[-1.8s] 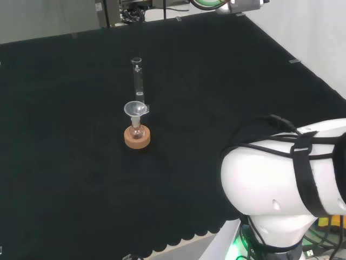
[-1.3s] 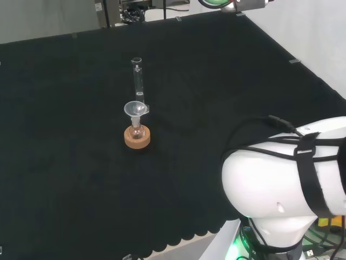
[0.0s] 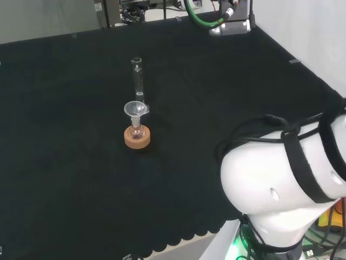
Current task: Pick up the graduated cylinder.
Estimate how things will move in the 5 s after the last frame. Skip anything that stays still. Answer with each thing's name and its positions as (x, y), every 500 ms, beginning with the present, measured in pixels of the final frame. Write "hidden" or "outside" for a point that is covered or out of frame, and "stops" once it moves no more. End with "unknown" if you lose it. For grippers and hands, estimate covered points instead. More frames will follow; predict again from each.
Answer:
robot's hand: outside (183, 6) (175, 30) (172, 42) (163, 57) (155, 68) (153, 78) (148, 79) (143, 79) (139, 81) (136, 83)

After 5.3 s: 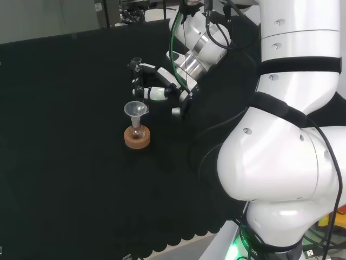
glass graduated cylinder: (139, 86) (139, 86) (139, 86) (139, 86) (139, 86) (139, 86) (139, 86) (141, 85) (144, 80) (149, 75) (155, 70)
robot's hand: (133, 84) (132, 86) (133, 87) (132, 86) (133, 85) (135, 84) (133, 84) (133, 85) (137, 83) (141, 77) (146, 71)

